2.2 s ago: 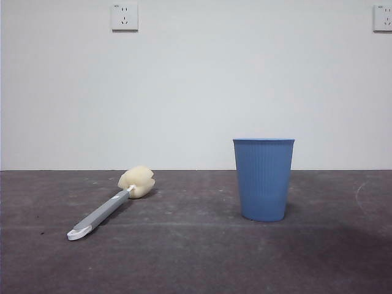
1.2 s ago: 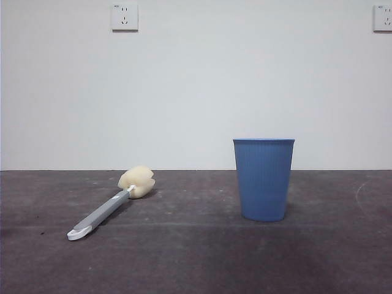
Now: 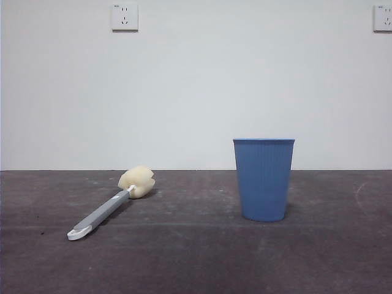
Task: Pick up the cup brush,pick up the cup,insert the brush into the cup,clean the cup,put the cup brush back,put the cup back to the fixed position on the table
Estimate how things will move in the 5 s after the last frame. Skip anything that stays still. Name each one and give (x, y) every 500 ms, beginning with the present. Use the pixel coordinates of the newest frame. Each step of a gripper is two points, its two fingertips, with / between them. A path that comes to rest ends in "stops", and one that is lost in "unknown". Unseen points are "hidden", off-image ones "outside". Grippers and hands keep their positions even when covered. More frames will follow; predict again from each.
sponge cup brush with grey handle: (114, 203) (114, 203) (114, 203) (114, 203) (114, 203) (119, 186) (108, 112) (75, 20) (70, 18) stops
left gripper: outside outside (52, 164)/(111, 154) (64, 208)/(120, 211) (69, 226)/(107, 232) (81, 208)/(100, 213) (60, 127)/(76, 133) (14, 32)/(27, 36) (1, 31)/(10, 33) stops
right gripper: outside outside outside outside outside outside outside (308, 102)/(353, 146) (278, 185)/(326, 204) (246, 201)/(287, 209) (238, 197)/(272, 200)

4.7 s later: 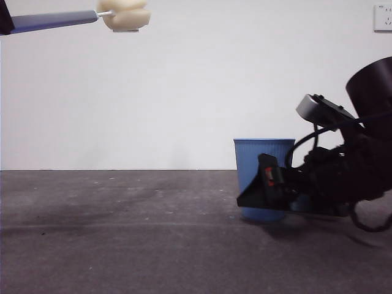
sponge cup brush with grey handle: (70, 18) (70, 19) (78, 44) (92, 75) (113, 108) (142, 130) (137, 146) (97, 137) (123, 127) (155, 142) (100, 141)
blue ribbed plastic cup: (263, 178) (265, 172) (281, 127) (305, 105) (321, 114) (288, 127) (256, 148) (255, 151) (253, 149) (255, 151) (247, 150)
left gripper: (1, 31)/(10, 33) (1, 31)/(10, 33) outside outside outside (25, 137)/(33, 133) (14, 150)/(20, 146) outside (10, 115)/(23, 111) (47, 147)/(57, 143) outside
right gripper: (238, 202)/(276, 207) (240, 193)/(270, 195) (271, 157)/(296, 150) (316, 142)/(329, 127) (354, 150)/(350, 133) (321, 156)/(310, 137) (294, 173)/(277, 151) (291, 175)/(274, 153) (290, 174)/(273, 152) (291, 174)/(275, 153) (282, 176)/(266, 153)

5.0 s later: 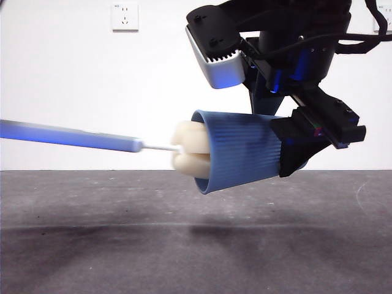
sponge cup brush with grey handle: (98, 141) (58, 108) (64, 109) (88, 100) (136, 126) (131, 195) (126, 207) stops
blue ribbed plastic cup: (246, 150) (246, 147) (250, 87) (271, 30) hidden hidden hidden hidden (291, 0) (262, 58) (255, 118)
left gripper: outside outside outside outside (98, 146)/(118, 146) (96, 219)/(115, 221) (91, 232)/(112, 235) (77, 218)/(143, 209) (75, 145)/(138, 129) (0, 15)/(47, 5) outside
right gripper: (282, 176)/(266, 153) (280, 175)/(267, 152) (267, 123)/(274, 104) (258, 91)/(279, 75) outside outside outside outside outside (240, 91)/(278, 94) (236, 146)/(269, 145)

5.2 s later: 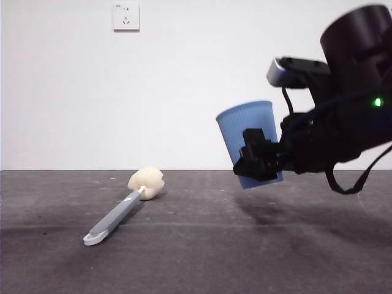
blue ribbed plastic cup: (252, 145) (257, 169) (263, 176) stops
left gripper: outside outside (0, 9)/(32, 1) (0, 11)/(30, 2) (0, 15)/(25, 6) outside outside outside outside outside outside
right gripper: (234, 170)/(265, 168) (239, 192)/(268, 191) (239, 198)/(270, 198) (249, 197)/(293, 202) (310, 115)/(354, 142) (377, 6)/(391, 36) (385, 4)/(391, 34) stops

